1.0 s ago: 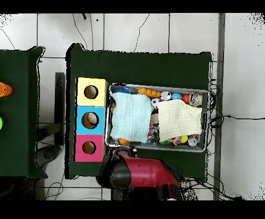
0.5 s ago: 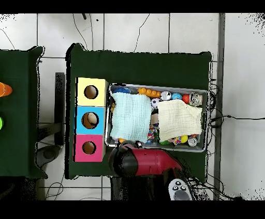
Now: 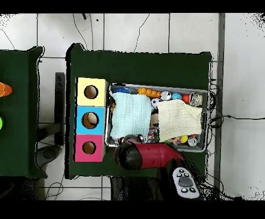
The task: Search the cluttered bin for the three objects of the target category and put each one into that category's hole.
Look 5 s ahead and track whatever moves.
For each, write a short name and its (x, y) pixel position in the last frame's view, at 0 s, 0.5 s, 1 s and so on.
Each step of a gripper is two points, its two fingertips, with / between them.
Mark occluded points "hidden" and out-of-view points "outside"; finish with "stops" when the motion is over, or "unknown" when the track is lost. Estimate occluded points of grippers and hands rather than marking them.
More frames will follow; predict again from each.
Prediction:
gripper: (129, 137)/(137, 135) (129, 129)/(137, 127) (128, 125)/(136, 123) (127, 124)/(134, 122) (129, 124)/(137, 122) (135, 123)/(135, 123) (133, 123)/(134, 122) (129, 125)/(136, 122) (126, 130)/(133, 127) (128, 127)/(131, 126) (131, 126)/(131, 126)

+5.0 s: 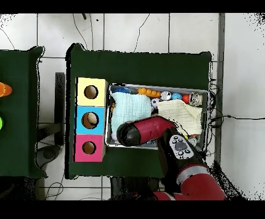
light blue cloth: (131, 117) (132, 116) (134, 115) (136, 115) hidden (161, 119) (167, 117) (163, 107) (159, 99) (160, 94) (159, 94)
gripper: (131, 126)/(131, 126) (138, 126)/(138, 126) (147, 128)/(147, 128) (152, 124)/(152, 124) (163, 126)/(163, 126) (179, 128)/(179, 128) (178, 123)/(178, 123) (162, 100)/(162, 100) (152, 91)/(155, 89) (150, 93)/(158, 88) (143, 95)/(151, 90)

